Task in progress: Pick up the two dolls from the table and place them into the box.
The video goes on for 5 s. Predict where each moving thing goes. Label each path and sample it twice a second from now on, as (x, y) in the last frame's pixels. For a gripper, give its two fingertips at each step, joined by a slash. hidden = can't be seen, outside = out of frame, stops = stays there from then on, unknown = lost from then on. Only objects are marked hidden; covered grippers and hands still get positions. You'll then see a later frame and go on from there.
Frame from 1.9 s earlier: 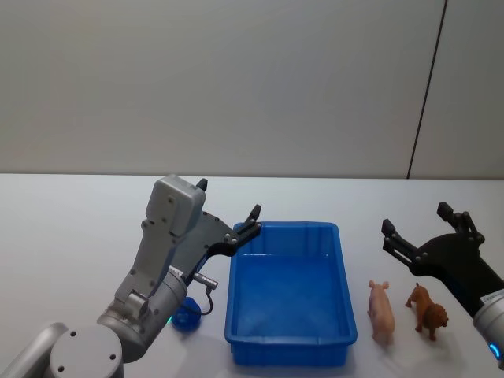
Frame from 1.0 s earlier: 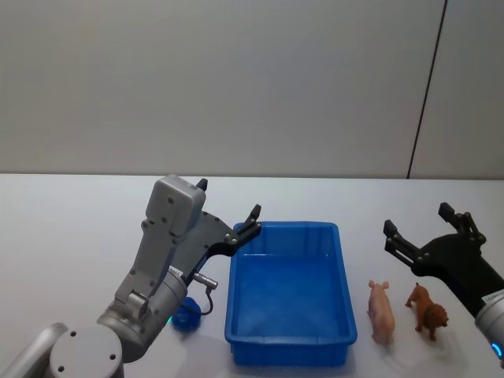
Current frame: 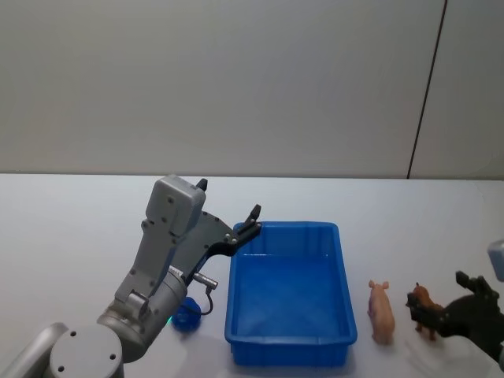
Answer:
brown toy lion: (428, 311) (428, 311) (428, 311) (427, 282) (413, 252) (366, 237) (322, 287) (300, 325) stops
robot's right gripper: (410, 299)/(455, 278) (412, 318)/(455, 296) (416, 322)/(445, 308) (425, 304)/(443, 296) (411, 258)/(429, 248) (362, 247)/(380, 235) (312, 282)/(330, 266) (301, 294)/(337, 265) (332, 286)/(373, 259) (362, 308)/(404, 284) (369, 322)/(410, 301)

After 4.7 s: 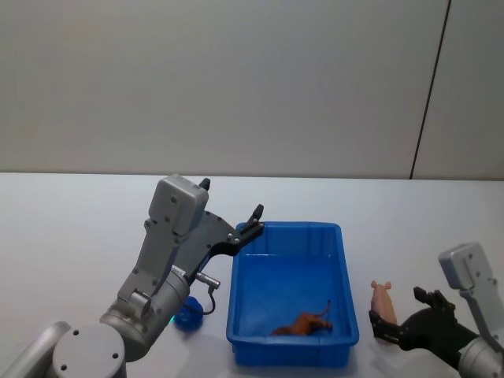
pink toy pig: (381, 312) (381, 312) (381, 309) (381, 291) (379, 263) (345, 269) (311, 274) (283, 279) stops
robot's left gripper: (203, 187)/(252, 211) (203, 187)/(252, 211) (203, 187)/(252, 211) (203, 187)/(252, 211) (203, 187)/(252, 211) (203, 187)/(252, 211) (203, 187)/(252, 211) (203, 187)/(252, 211) (202, 187)/(251, 211) (178, 204)/(228, 228) (155, 246)/(201, 271)
robot's right gripper: (369, 315)/(411, 292) (364, 325)/(405, 305) (362, 323)/(389, 312) (374, 305)/(390, 300) (374, 265)/(391, 259) (343, 253)/(358, 244) (303, 270)/(327, 253) (306, 263)/(343, 237) (338, 253)/(376, 228) (349, 250)/(387, 225) (352, 249)/(390, 224)

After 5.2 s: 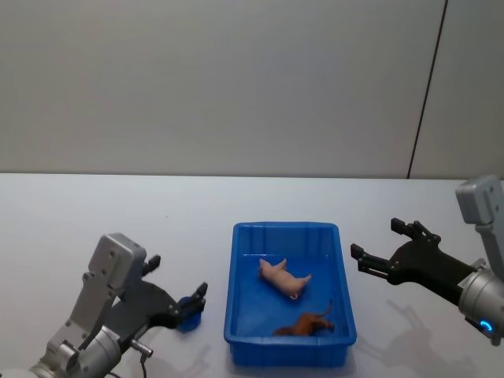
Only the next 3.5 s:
round blue toy: (186, 314) (186, 314) (186, 314) (186, 314) (186, 308) (187, 275) (226, 243) (276, 224)
robot's left gripper: (156, 264)/(199, 290) (163, 292)/(201, 321) (166, 302)/(201, 329) (172, 300)/(201, 324) (180, 302)/(197, 317) (177, 269)/(191, 282) (211, 220)/(223, 230) (269, 198)/(295, 224)

